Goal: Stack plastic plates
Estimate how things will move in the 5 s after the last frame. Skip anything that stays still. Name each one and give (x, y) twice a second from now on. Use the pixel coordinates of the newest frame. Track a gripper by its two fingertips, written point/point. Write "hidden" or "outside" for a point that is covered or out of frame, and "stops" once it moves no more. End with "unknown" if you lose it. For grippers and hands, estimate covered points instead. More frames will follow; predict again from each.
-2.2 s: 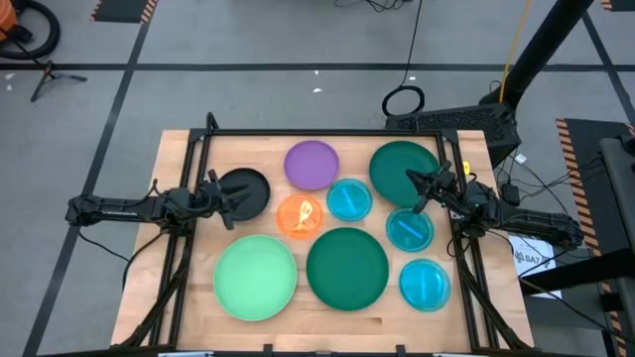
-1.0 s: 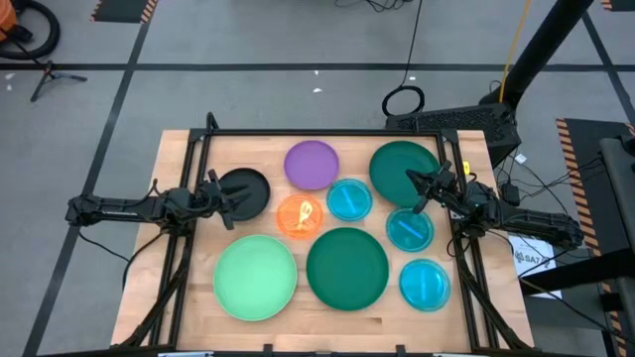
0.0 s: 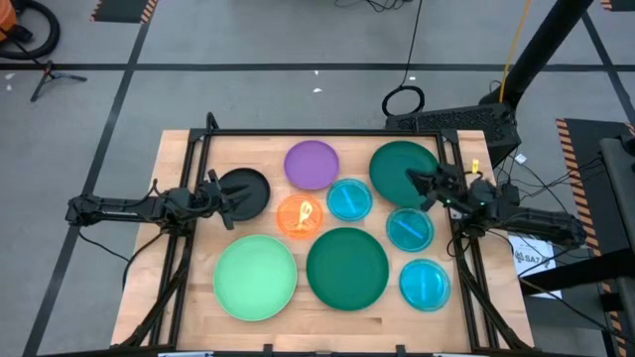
robot's left gripper: (249, 188)/(251, 195) (249, 188)/(251, 195) (249, 188)/(251, 195) (243, 178)/(245, 185) (227, 163)/(230, 171) (224, 160)/(225, 167) (226, 162)/(229, 169) stops
robot's right gripper: (408, 170)/(408, 170) (401, 161)/(401, 161) (381, 162)/(381, 162) (378, 162)/(378, 162) (356, 180)/(356, 180) (356, 215)/(356, 215) (358, 228)/(359, 223) (359, 232)/(360, 223) (359, 231)/(362, 222) (362, 239)/(364, 230) (364, 237)/(365, 236)

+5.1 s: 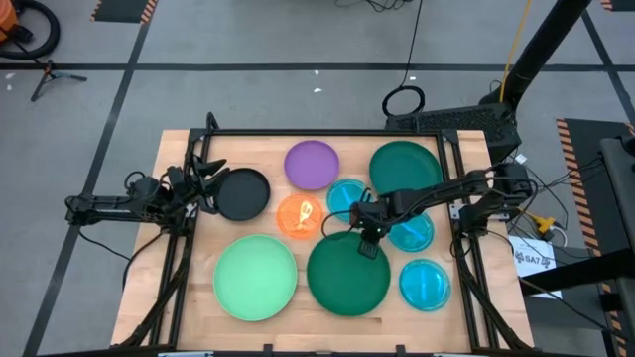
dark green plate: (348, 274) (351, 244) (360, 175) (385, 163) (396, 162) (399, 168) (404, 173) stops
robot's left gripper: (227, 161)/(230, 169) (225, 160)/(228, 168) (225, 160)/(228, 167) (225, 160)/(228, 167) (225, 160)/(228, 167) (225, 160)/(228, 167) (225, 159)/(228, 166) (230, 175)/(230, 183) (253, 199)/(250, 204) (267, 220)/(266, 225) (266, 227)/(268, 235)
robot's right gripper: (364, 238)/(364, 238) (363, 206)/(363, 206) (394, 157)/(394, 157) (422, 150)/(422, 150) (428, 149)/(430, 149) (427, 150)/(433, 150) (412, 156)/(417, 154) (386, 175)/(389, 170) (376, 183)/(378, 177) (372, 188)/(374, 183) (372, 188)/(374, 183)

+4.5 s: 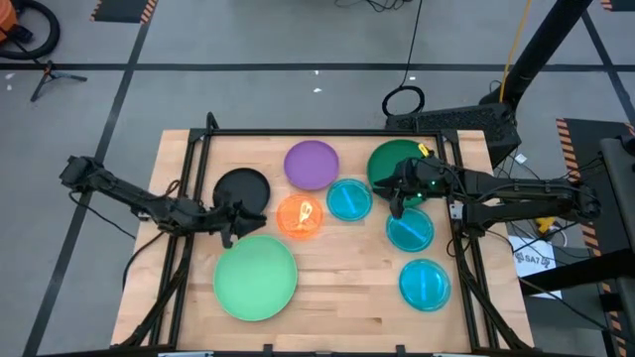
light green plate: (255, 278) (255, 278) (255, 278) (255, 278) (255, 278) (256, 278) (260, 280) (275, 270) (301, 242) (320, 204) (321, 179)
robot's left gripper: (267, 220)/(266, 225) (266, 227)/(268, 235) (263, 225)/(265, 240) (269, 227)/(269, 242) (271, 230)/(270, 244) (271, 234)/(270, 248) (271, 241)/(270, 243) (272, 234)/(272, 234) (291, 206)/(291, 207) (288, 175)/(288, 176) (279, 163)/(280, 164)

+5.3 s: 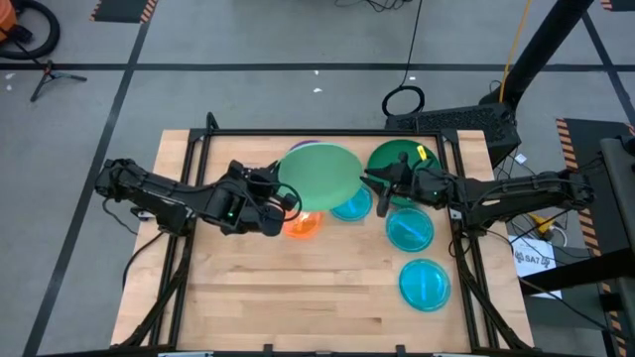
light green plate: (320, 177) (324, 179) (327, 181) (338, 176) (361, 160) (383, 158) (390, 162) (391, 163) (391, 164) (399, 169) (404, 171)
robot's left gripper: (278, 161)/(279, 162) (285, 165)/(285, 166) (284, 165)/(289, 169) (278, 159)/(291, 170) (272, 156)/(285, 168) (270, 158)/(282, 169) (263, 158)/(276, 169) stops
robot's right gripper: (361, 176)/(364, 170) (360, 172)/(363, 168) (362, 169)/(362, 169) (366, 161)/(366, 161) (400, 139)/(400, 139) (414, 142)/(414, 142) (420, 147)/(420, 147) (418, 147)/(422, 146) (418, 146)/(422, 146) stops

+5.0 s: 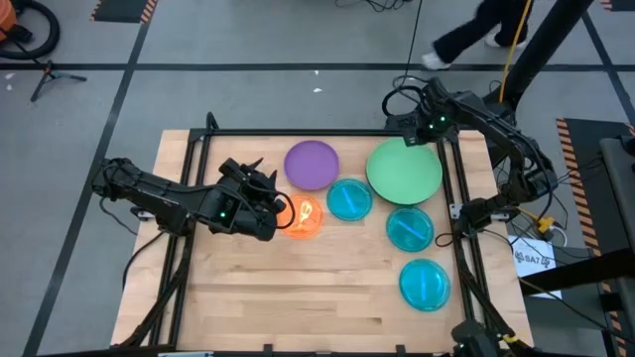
robot's left gripper: (264, 158)/(276, 170) (264, 159)/(276, 170) (264, 159)/(276, 170) (266, 161)/(278, 173) (272, 172)/(281, 185) (264, 171)/(271, 184) (274, 179)/(279, 194) (279, 184)/(281, 200) (270, 178)/(273, 194) (269, 171)/(273, 187) (269, 171)/(273, 186)
robot's right gripper: (415, 142)/(419, 141) (399, 160)/(403, 158) (400, 158)/(405, 157) (396, 154)/(401, 152) (383, 154)/(387, 151) (361, 149)/(364, 146) (338, 140)/(342, 136) (326, 139)/(330, 136) (330, 139)/(335, 136) (331, 150)/(337, 147) (328, 154)/(333, 151)

